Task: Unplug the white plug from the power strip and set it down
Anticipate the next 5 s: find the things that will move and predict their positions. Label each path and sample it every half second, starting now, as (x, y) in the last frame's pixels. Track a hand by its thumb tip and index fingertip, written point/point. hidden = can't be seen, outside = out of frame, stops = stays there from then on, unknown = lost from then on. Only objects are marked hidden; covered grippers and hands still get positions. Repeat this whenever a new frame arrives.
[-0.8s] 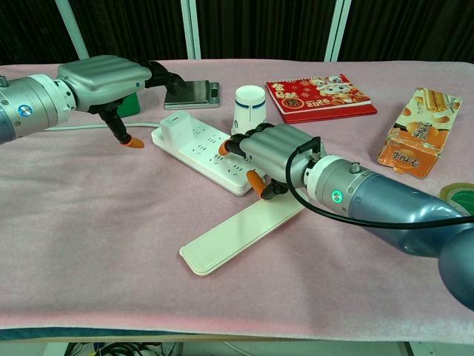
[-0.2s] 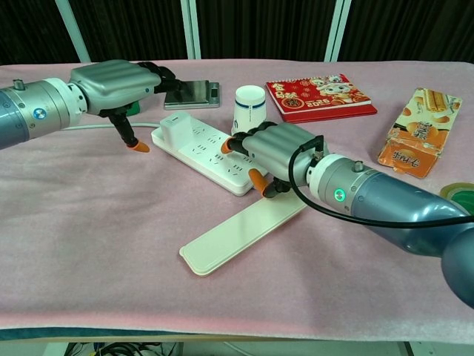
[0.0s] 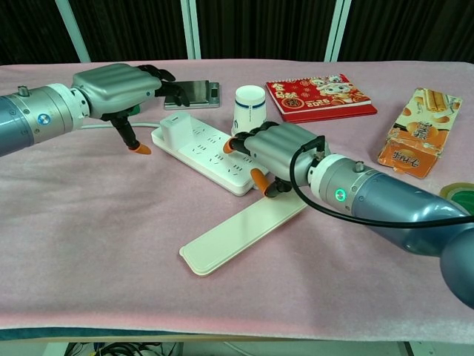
long cream plastic case: (245, 231) (246, 228) (247, 228) (248, 228) (250, 227) (250, 226) (251, 226) stops
left robot hand: (150, 152)/(181, 105) (159, 156)/(183, 116) (172, 159)/(191, 126) (181, 159)/(195, 131) (181, 156)/(194, 128) (179, 154)/(194, 127) (178, 154)/(195, 129) (178, 153)/(196, 130) (179, 152)/(198, 130) (181, 149)/(199, 129) (181, 148)/(200, 128)
right robot hand: (253, 170)/(226, 152) (257, 168)/(230, 154) (258, 169)/(231, 154) (260, 169)/(233, 154) (262, 169)/(234, 154) (262, 169)/(234, 154) (264, 169)/(236, 154) stops

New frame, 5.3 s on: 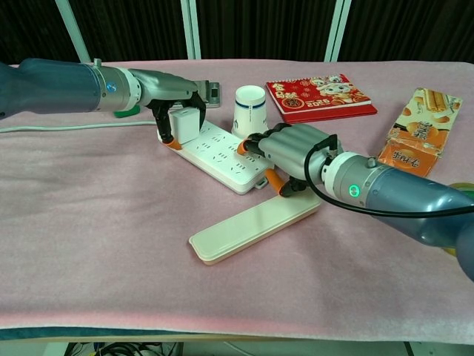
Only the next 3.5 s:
white plug: (184, 125) (187, 117) (185, 99) (158, 79) (63, 110) (49, 163) (68, 179) (68, 179)
left robot hand: (181, 148)/(200, 128) (185, 139)/(202, 119) (187, 123)/(201, 98) (162, 106)/(177, 81) (68, 141)/(90, 112) (35, 179)/(63, 139) (8, 161)/(41, 96) outside
right robot hand: (267, 170)/(240, 154) (270, 170)/(242, 152) (270, 169)/(242, 153) (280, 149)/(253, 132) (347, 93)/(316, 64) (437, 90)/(404, 45) outside outside

